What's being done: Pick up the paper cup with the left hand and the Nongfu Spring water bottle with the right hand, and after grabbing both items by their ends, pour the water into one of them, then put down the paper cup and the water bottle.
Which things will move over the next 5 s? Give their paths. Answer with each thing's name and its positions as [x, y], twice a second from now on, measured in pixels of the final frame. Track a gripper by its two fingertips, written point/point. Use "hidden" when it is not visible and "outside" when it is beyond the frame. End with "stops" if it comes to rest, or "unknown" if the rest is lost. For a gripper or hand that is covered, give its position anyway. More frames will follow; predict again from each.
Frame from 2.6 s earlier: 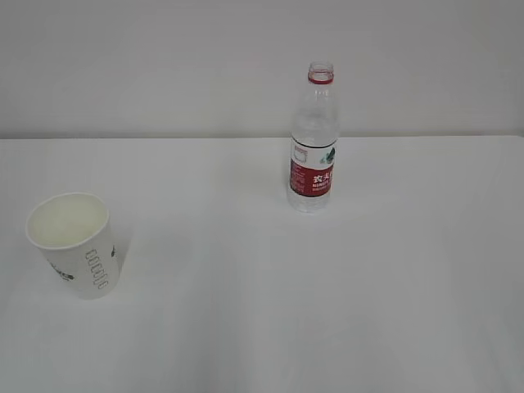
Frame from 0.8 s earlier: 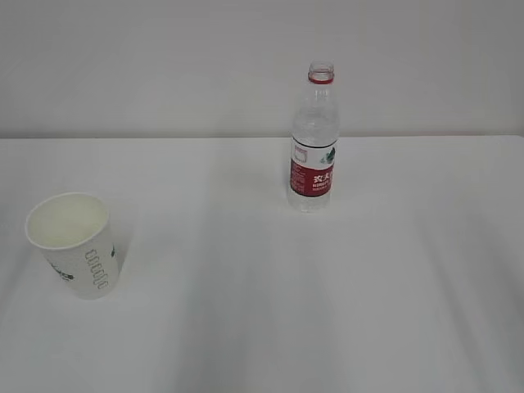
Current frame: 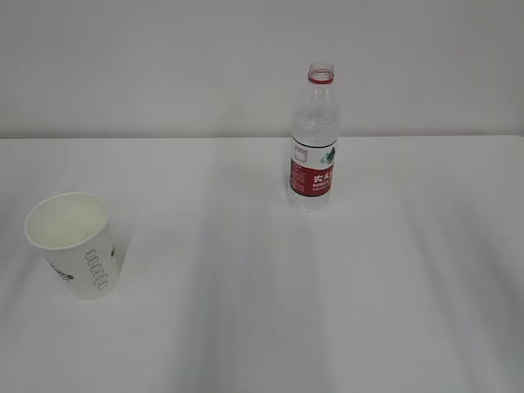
robot's left gripper: outside outside outside outside outside [23, 227]/[64, 235] [7, 251]/[46, 261] [5, 258]/[44, 267] outside/[39, 265] [2, 261]/[37, 267] [3, 262]/[37, 269]
robot's right gripper: outside outside [447, 95]/[500, 75] [434, 117]/[486, 98] [412, 152]/[459, 130] [396, 190]/[439, 169] [394, 198]/[436, 177] [385, 219]/[425, 199] [364, 236]/[401, 217] [384, 244]/[423, 226] [384, 244]/[424, 225]

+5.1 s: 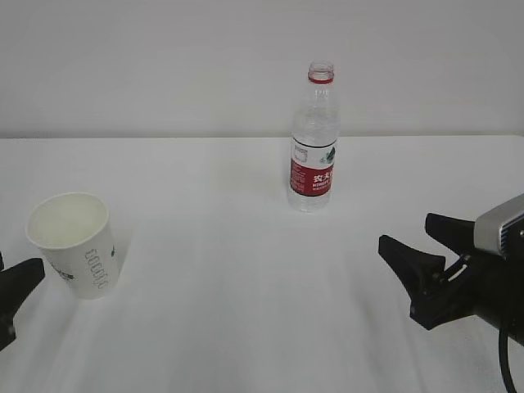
robot's left gripper: [3, 260]/[36, 266] [1, 254]/[33, 259] [5, 245]/[37, 252] [24, 249]/[60, 266] [23, 260]/[70, 282] [26, 282]/[73, 297] [21, 282]/[68, 295] stops
robot's right gripper: [384, 244]/[424, 225] [384, 244]/[424, 225] [384, 245]/[424, 223] [382, 247]/[421, 224] [380, 248]/[426, 221] [372, 209]/[419, 185] [357, 225]/[401, 203] [341, 209]/[382, 188] [328, 202]/[366, 183] [317, 188]/[354, 171] [310, 169]/[347, 152]

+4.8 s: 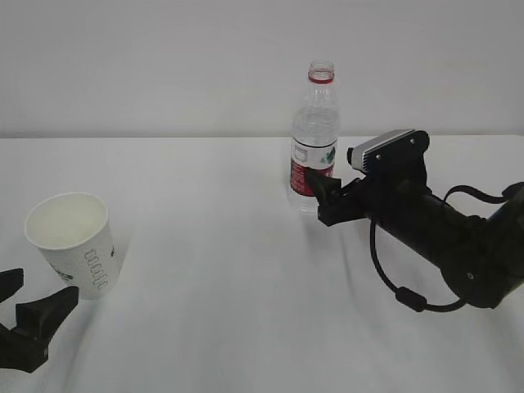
clear water bottle with red label: [314, 141] [314, 141] [314, 141] [314, 141] [314, 140] [310, 141] [306, 142] [302, 138] [302, 140] [304, 147] [310, 156]
robot's right gripper: [312, 173]/[349, 156] [307, 176]/[343, 159] [302, 172]/[337, 156] [297, 172]/[331, 157] [294, 167]/[327, 151] [291, 168]/[319, 152] [290, 167]/[318, 152] [287, 165]/[315, 149] [287, 165]/[310, 152] [287, 171]/[310, 157] [295, 180]/[319, 165]

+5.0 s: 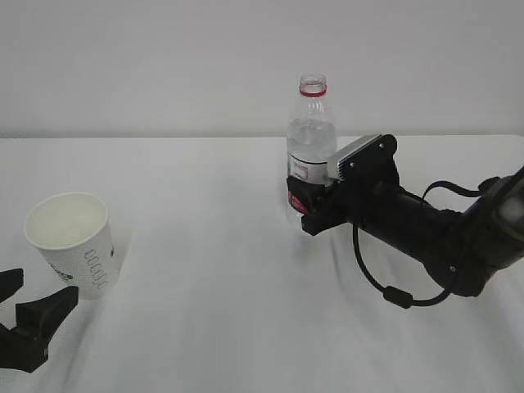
clear water bottle with red label: [311, 156] [329, 163] [351, 159] [372, 154] [381, 151] stops
robot's left gripper: [24, 280]/[70, 294] [24, 280]/[70, 294] [24, 280]/[70, 294] [29, 281]/[73, 296] [29, 281]/[74, 296] [35, 299]/[80, 314] [35, 297]/[85, 313] [48, 284]/[97, 295] [37, 277]/[82, 287] [50, 287]/[89, 299] [57, 268]/[95, 282]
robot's right gripper: [296, 181]/[320, 166] [313, 191]/[338, 176] [330, 189]/[357, 173] [348, 190]/[378, 171] [353, 188]/[384, 168] stops

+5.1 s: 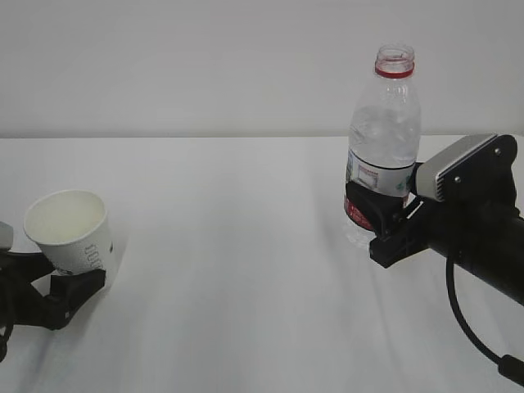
white paper cup: [74, 240] [82, 226] [81, 225] [80, 211] [79, 197] [121, 217] [170, 248] [215, 281] [243, 284] [248, 263] [250, 263]
clear water bottle with red label: [382, 151] [382, 151] [382, 151] [382, 151] [382, 151] [382, 152] [383, 158] [381, 163] [378, 166] [380, 157] [380, 148]
robot's left gripper: [58, 260]/[96, 275] [63, 237]/[100, 252] [68, 239]/[99, 252] [73, 241]/[102, 254] [72, 214]/[101, 229] [106, 229]/[129, 249] [164, 254]/[183, 284] [209, 287]/[225, 328] [241, 287]/[256, 333] [238, 268]/[255, 312] [242, 268]/[257, 314]
robot's right gripper: [354, 188]/[384, 168] [354, 188]/[384, 168] [354, 188]/[384, 168] [354, 188]/[384, 168] [354, 188]/[384, 168] [354, 189]/[384, 170] [356, 199]/[386, 179] [354, 201]/[384, 181] [352, 203]/[381, 182] [352, 193]/[382, 171] [351, 182]/[382, 158]

